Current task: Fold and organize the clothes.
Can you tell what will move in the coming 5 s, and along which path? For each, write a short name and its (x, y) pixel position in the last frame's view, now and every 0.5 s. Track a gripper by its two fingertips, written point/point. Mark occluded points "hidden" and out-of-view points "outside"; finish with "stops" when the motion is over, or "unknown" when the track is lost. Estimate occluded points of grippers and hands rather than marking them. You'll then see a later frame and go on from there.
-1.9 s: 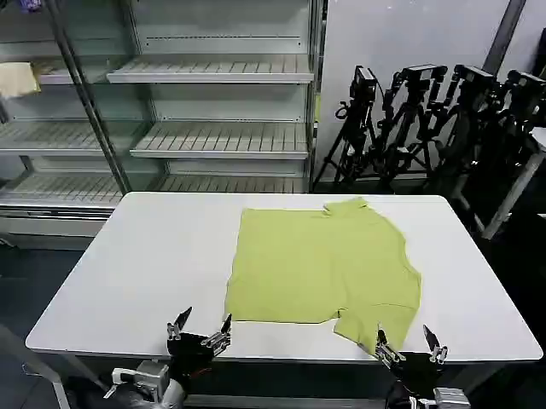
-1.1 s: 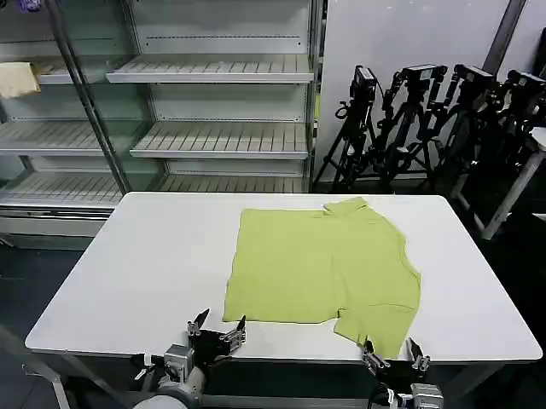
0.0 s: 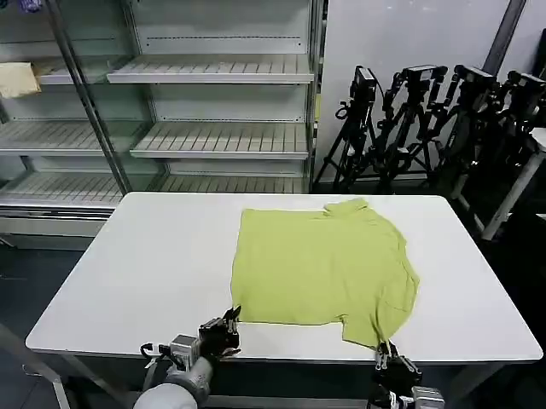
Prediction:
lime green t-shirt: (322, 270) (320, 267) (317, 263) (314, 260) (314, 260) (314, 260) (314, 260) (314, 260) (316, 261) (315, 275) (312, 286)
robot's left gripper: (238, 310)/(239, 311) (233, 311)/(234, 311) (213, 289)/(214, 289) (223, 274)/(224, 274) (233, 265)/(234, 265) (220, 257)/(248, 260) (216, 266)/(244, 269) (234, 277)/(235, 277) (235, 281)/(235, 281) (231, 291)/(231, 291) (203, 319)/(235, 321)
robot's right gripper: (380, 336)/(380, 336) (391, 323)/(391, 323) (393, 290)/(393, 290) (385, 268)/(385, 268) (379, 262)/(379, 262) (358, 269)/(389, 265) (373, 276)/(406, 274) (404, 295)/(406, 295) (406, 300)/(406, 300) (412, 313)/(412, 313) (400, 334)/(438, 332)

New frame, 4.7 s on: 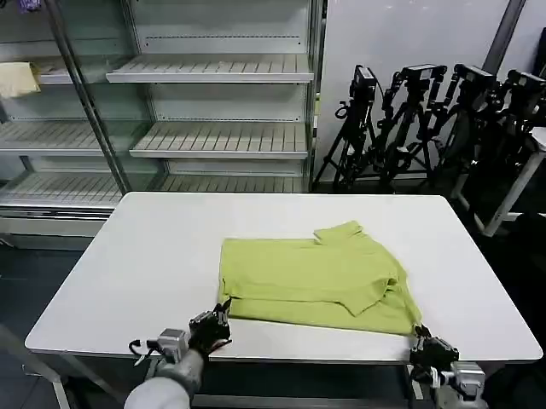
lime green t-shirt: (314, 282) (311, 289) (308, 295) (306, 299) (306, 299) (306, 299) (306, 299) (305, 298) (306, 297) (306, 301) (306, 311)
robot's left gripper: (228, 302)/(228, 302) (195, 322)/(228, 325) (170, 301)/(204, 303) (189, 273)/(219, 276) (210, 252)/(238, 255) (226, 256)/(231, 256) (228, 258)/(230, 259) (224, 253)/(226, 253) (221, 248)/(224, 248) (219, 258)/(221, 259) (217, 280)/(219, 281)
robot's right gripper: (414, 324)/(414, 324) (405, 327)/(444, 325) (401, 280)/(439, 279) (366, 237)/(397, 236) (345, 228)/(372, 228) (350, 235)/(350, 235) (344, 240)/(344, 240) (342, 235)/(342, 235) (353, 217)/(353, 217) (371, 235)/(371, 235) (379, 273)/(379, 273)

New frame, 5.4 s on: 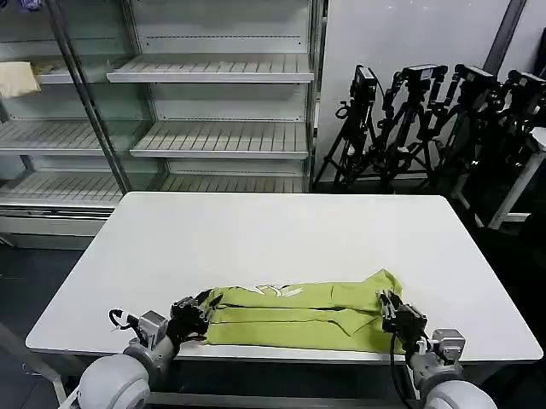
lime green t-shirt: (307, 316) (307, 316) (307, 316) (307, 316) (308, 316) (286, 314) (243, 307) (246, 304) (260, 304) (263, 306) (265, 307)
robot's left gripper: (202, 288)/(230, 301) (191, 292)/(222, 299) (199, 304)/(230, 304) (218, 307)/(220, 306) (217, 304)/(219, 303) (191, 301)/(193, 300) (127, 278)/(129, 276) (194, 263)/(195, 262) (267, 268)/(269, 267) (285, 283)/(309, 273) (251, 279)/(275, 270)
robot's right gripper: (367, 288)/(398, 287) (381, 289)/(416, 289) (388, 292)/(425, 293) (391, 293)/(429, 295) (395, 293)/(434, 295) (396, 290)/(435, 293) (393, 289)/(431, 292) (396, 293)/(435, 297) (398, 294)/(435, 297) (397, 293)/(435, 297) (394, 290)/(431, 294)

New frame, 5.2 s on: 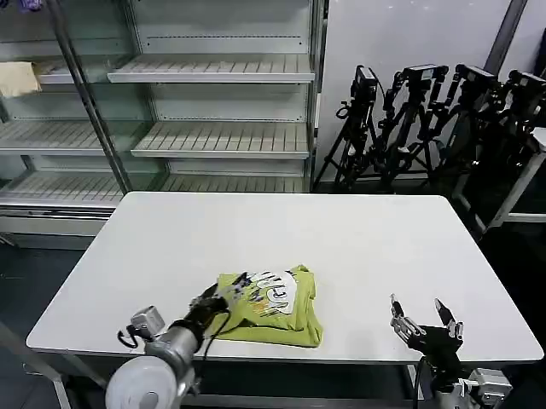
lime green t-shirt: (266, 308) (267, 308) (271, 308) (274, 308) (276, 308) (226, 300) (115, 268) (175, 271) (238, 272) (272, 274) (276, 275)
robot's left gripper: (220, 283)/(245, 274) (207, 299)/(232, 290) (239, 296)/(240, 295) (241, 296)/(242, 295) (239, 288)/(239, 288) (192, 278)/(192, 277) (104, 234)/(104, 234) (183, 262)/(184, 262) (275, 257)/(285, 261) (312, 241)/(342, 252) (252, 227)/(284, 232)
robot's right gripper: (393, 290)/(429, 294) (398, 291)/(436, 295) (403, 293)/(442, 297) (404, 293)/(444, 297) (407, 294)/(447, 299) (402, 290)/(441, 295) (396, 280)/(435, 284) (399, 283)/(438, 287) (403, 285)/(442, 291) (402, 284)/(441, 289) (398, 275)/(438, 277)

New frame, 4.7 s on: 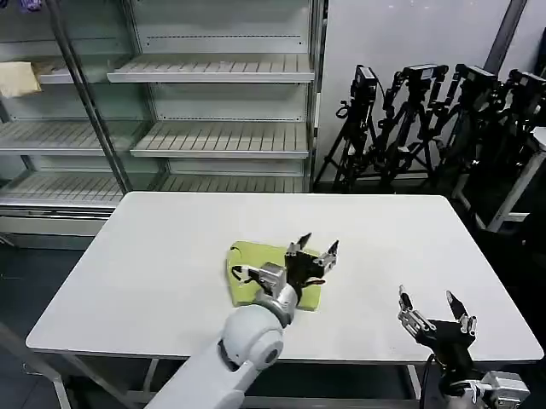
robot's left gripper: (310, 235)/(341, 244) (207, 236)/(240, 238) (178, 278)/(216, 282) (208, 298)/(241, 311) (216, 298)/(245, 312) (214, 287)/(242, 300) (195, 283)/(224, 295) (178, 267)/(211, 277) (166, 278)/(202, 286) (180, 278)/(217, 281) (181, 279)/(218, 280)
robot's right gripper: (401, 281)/(441, 285) (393, 273)/(434, 273) (388, 273)/(429, 273) (389, 279)/(430, 279) (390, 282)/(432, 283) (392, 284)/(434, 285) (396, 284)/(439, 286) (396, 285)/(439, 288) (396, 278)/(440, 280) (388, 275)/(431, 275) (381, 271)/(424, 270)

